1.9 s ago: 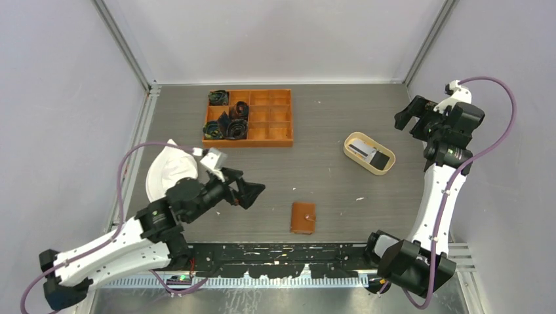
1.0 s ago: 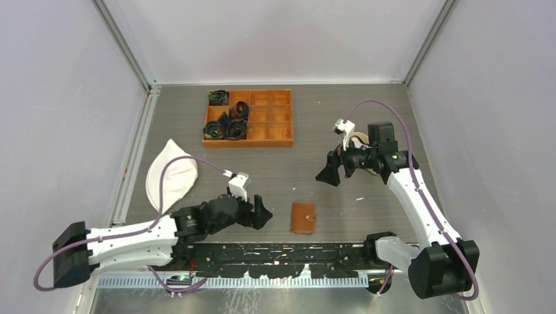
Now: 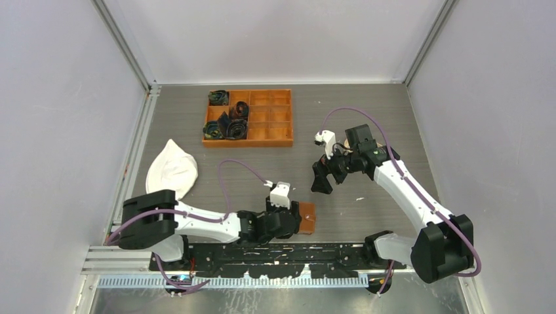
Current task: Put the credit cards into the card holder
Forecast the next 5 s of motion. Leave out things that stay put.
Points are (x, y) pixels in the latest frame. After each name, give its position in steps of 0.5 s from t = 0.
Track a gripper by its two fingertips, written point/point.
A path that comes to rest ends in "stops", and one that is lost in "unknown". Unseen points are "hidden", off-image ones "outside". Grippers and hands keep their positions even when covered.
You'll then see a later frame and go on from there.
brown leather card holder: (303, 218) (304, 218) (307, 216) (308, 217) (305, 216) (302, 212) (297, 208) (295, 207) (295, 205) (293, 205) (288, 199)
robot's left gripper: (286, 214)/(301, 217) (291, 216)/(303, 218) (291, 206)/(292, 206) (277, 208)/(278, 208) (266, 212)/(272, 214) (273, 213)/(283, 222) (281, 205)/(293, 224) (283, 205)/(299, 225) (283, 203)/(293, 212) (280, 200)/(281, 200) (276, 194)/(277, 195)
robot's right gripper: (312, 189)/(323, 173) (311, 190)/(323, 174) (313, 203)/(319, 184) (313, 222)/(311, 204) (311, 218)/(310, 212) (308, 210)/(308, 207) (300, 203)/(301, 200) (299, 201)/(300, 199) (299, 201)/(300, 198) (304, 204)/(304, 201) (310, 218)/(308, 204)

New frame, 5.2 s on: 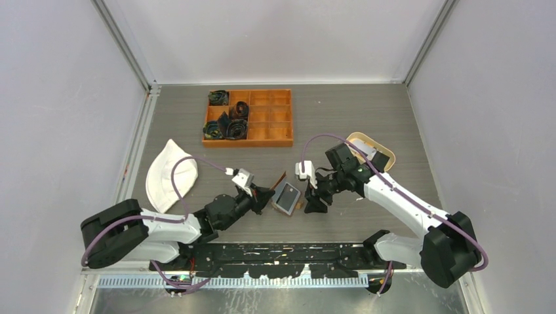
brown leather card holder: (285, 196) (279, 197) (276, 196) (275, 197) (271, 196) (273, 197) (278, 196) (283, 196) (289, 195) stops
robot's left gripper: (273, 189)/(274, 189) (264, 191)/(264, 191) (262, 190)/(263, 190) (259, 191)/(259, 191) (258, 197)/(258, 196) (257, 200)/(258, 199) (262, 202)/(263, 202) (256, 201)/(265, 201) (263, 198)/(269, 200) (276, 192)/(287, 195) (278, 196)/(290, 199)
robot's right gripper: (305, 211)/(305, 197) (293, 199)/(301, 188) (290, 199)/(297, 192) (293, 197)/(293, 197) (286, 180)/(286, 180) (278, 172)/(278, 172) (308, 194)/(308, 194) (318, 186)/(319, 185) (311, 178)/(317, 171) (315, 186)/(318, 182) (318, 190)/(321, 186)

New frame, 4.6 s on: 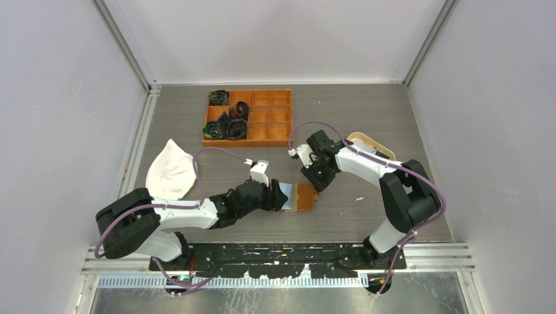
brown leather card holder: (294, 197) (292, 196) (293, 197) (300, 196) (303, 195) stops
robot's left gripper: (275, 194)/(287, 197) (279, 196)/(291, 199) (288, 198)/(299, 200) (303, 198)/(313, 200) (310, 193)/(319, 196) (309, 194)/(318, 196) (294, 194)/(304, 196) (291, 196)/(302, 197) (293, 195)/(304, 196) (286, 193)/(296, 195) (270, 190)/(280, 192)
robot's right gripper: (318, 190)/(321, 186) (318, 190)/(321, 187) (316, 191)/(319, 188) (319, 187)/(325, 182) (316, 175)/(320, 172) (318, 186)/(319, 186) (319, 189)/(320, 188) (319, 189)/(320, 188) (317, 188)/(321, 186) (304, 195)/(307, 183) (297, 207)/(303, 192)

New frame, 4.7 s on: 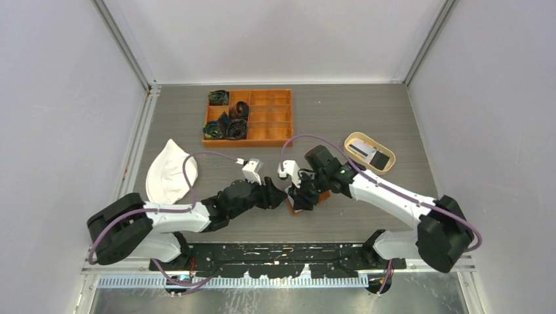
brown leather card holder: (308, 196) (307, 196) (306, 196) (305, 198) (304, 199) (303, 200) (304, 200) (304, 200) (303, 201) (298, 202) (296, 203)
robot's left gripper: (276, 191)/(286, 193) (270, 192)/(279, 194) (276, 199)/(284, 200) (282, 200)/(288, 201) (285, 196)/(291, 198) (289, 191)/(290, 191) (295, 192)/(297, 192) (301, 193)/(305, 194) (311, 190)/(316, 191) (317, 188)/(322, 189) (308, 180)/(313, 183)
robot's right gripper: (295, 207)/(296, 198) (298, 206)/(306, 190) (297, 206)/(306, 189) (298, 204)/(305, 192) (300, 200)/(303, 195) (301, 199)/(304, 196) (302, 199)/(305, 196) (305, 193)/(311, 189) (322, 180)/(326, 177) (319, 192)/(321, 190) (319, 184)/(324, 182)

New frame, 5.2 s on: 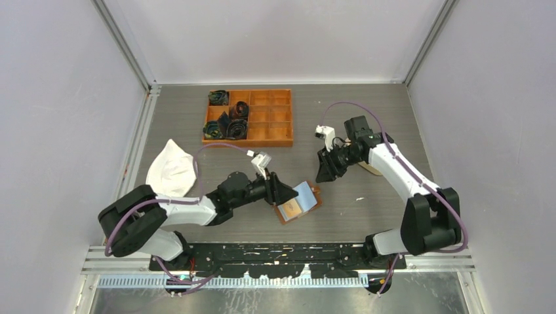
beige oval tray: (369, 154) (369, 154) (369, 154) (369, 154) (367, 154) (355, 155) (349, 157) (349, 157) (349, 157) (345, 157) (341, 156)
white card with black stripe: hidden (361, 149) (361, 149) (362, 151) (361, 152) (348, 154) (341, 156) (339, 155) (337, 155) (332, 155) (329, 155)
black card: hidden (379, 160) (379, 160) (379, 160) (377, 159) (365, 159) (360, 159) (360, 159) (360, 159) (356, 159) (352, 159)
robot's left gripper: (292, 188)/(297, 192) (275, 194)/(283, 198) (278, 199)/(281, 200) (249, 192)/(263, 199) (246, 193)/(260, 199) (248, 196)/(262, 202) (248, 195)/(262, 201) (249, 196)/(262, 202) (251, 197)/(265, 203) stops
robot's right gripper: (316, 181)/(319, 177) (309, 205)/(309, 204) (310, 194)/(311, 191) (344, 149)/(365, 143) (338, 149)/(353, 146) (317, 164)/(326, 159) (336, 147)/(349, 149) (343, 157)/(358, 161) (339, 153)/(351, 158) (332, 150)/(340, 155) (335, 148)/(341, 153)

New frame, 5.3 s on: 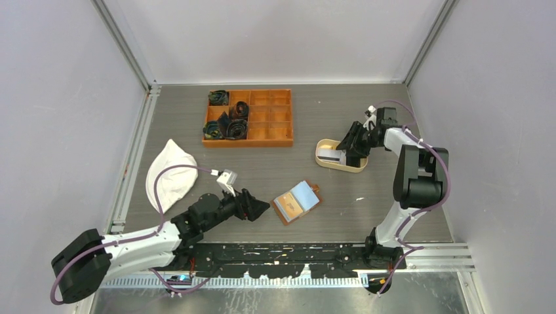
beige oval tray: (341, 156) (339, 156) (333, 156) (330, 155) stops
white card with black stripe: (329, 155) (326, 156) (320, 155) (316, 152) (313, 150) (313, 149) (315, 151) (318, 153) (324, 154) (321, 153) (318, 152)
black card: (352, 159) (349, 159) (344, 158) (341, 158) stops
robot's right gripper: (337, 149)/(345, 154) (331, 150)/(338, 155) (325, 147)/(329, 153) (323, 144)/(326, 149) (319, 143)/(320, 146) (314, 145)/(316, 147) (312, 151)/(315, 154) (314, 155)/(314, 155) (323, 154)/(324, 156) (328, 152)/(330, 154) (332, 152)/(333, 153)

